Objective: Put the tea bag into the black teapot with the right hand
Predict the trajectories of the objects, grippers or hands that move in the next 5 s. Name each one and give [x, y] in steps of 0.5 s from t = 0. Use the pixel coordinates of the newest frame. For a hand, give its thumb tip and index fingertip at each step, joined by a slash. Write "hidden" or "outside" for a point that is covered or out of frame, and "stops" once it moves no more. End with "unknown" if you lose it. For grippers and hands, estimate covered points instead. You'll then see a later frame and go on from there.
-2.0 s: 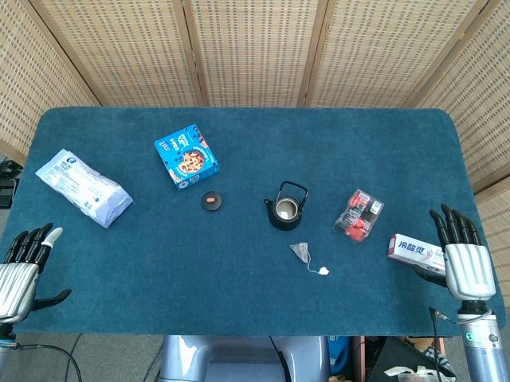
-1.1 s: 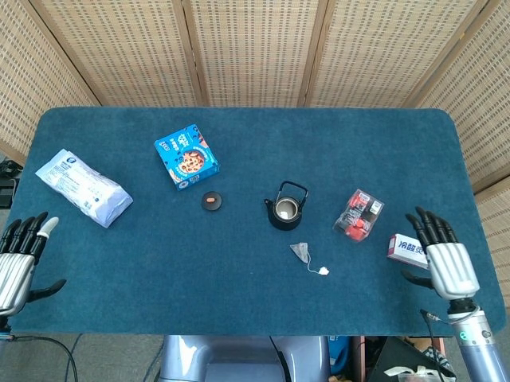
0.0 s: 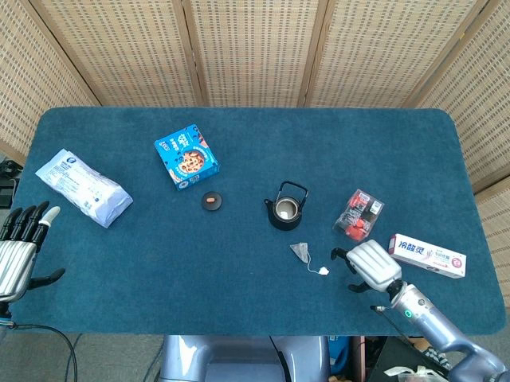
left robot hand: [65, 270]/[59, 208] [63, 271]/[57, 208] [65, 271]/[58, 208] [64, 271]/[57, 208] [62, 271]/[56, 209] [61, 272]/[53, 210] [59, 272]/[51, 210] stops
right robot hand: [349, 286]/[332, 258] [332, 276]/[328, 257] [327, 274]/[325, 259] [324, 274]/[324, 262] [323, 275]/[324, 263] [323, 276]/[324, 267] stops

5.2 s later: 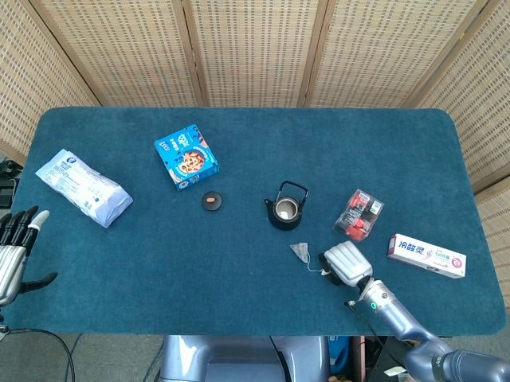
tea bag with string and tag: [303, 254] [302, 254] [310, 253] [326, 248] [312, 237] [287, 227] [288, 219] [295, 215] [292, 211] [287, 208] [285, 209]
left robot hand: [57, 273]/[49, 211] [60, 274]/[52, 212] [64, 277]/[57, 216] [65, 278]/[58, 217] [66, 276]/[59, 216] [67, 276]/[61, 215] [64, 278]/[56, 217] [61, 280]/[53, 219] [60, 281]/[52, 221] [59, 283]/[51, 223] [59, 285]/[51, 225]
right robot hand: [325, 273]/[324, 270] [326, 264]/[326, 259] [327, 253]/[326, 248] [324, 241]/[324, 236] [318, 226]/[318, 222] [306, 213]/[305, 208] [293, 205]/[292, 201] [289, 201]/[288, 196] [290, 200]/[288, 195] [291, 202]/[289, 198] [292, 218]/[289, 214]

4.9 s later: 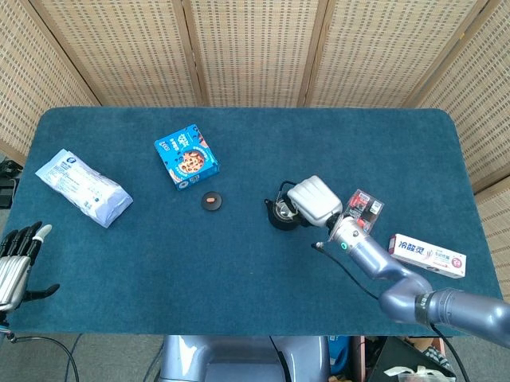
right robot hand: [293, 216]/[290, 212] [287, 229]/[282, 224] [287, 235]/[274, 220] [295, 237]/[277, 216] [305, 234]/[285, 212] [307, 233]/[288, 211] [308, 230]/[288, 209] stops

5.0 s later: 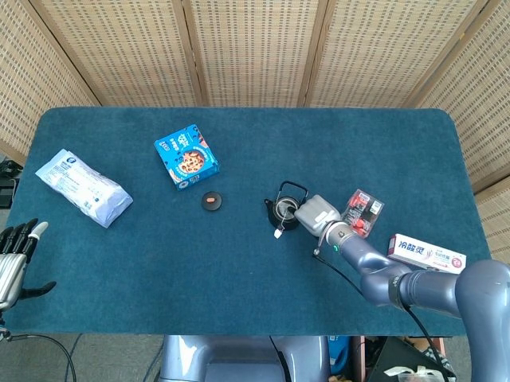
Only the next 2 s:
left robot hand: [56, 283]/[47, 223] [55, 282]/[46, 222] [56, 281]/[46, 221] [59, 283]/[48, 223] [63, 290]/[53, 230]
right robot hand: [306, 227]/[289, 208] [310, 225]/[292, 203] [330, 223]/[311, 191] [362, 228]/[356, 185] [384, 247]/[392, 201]

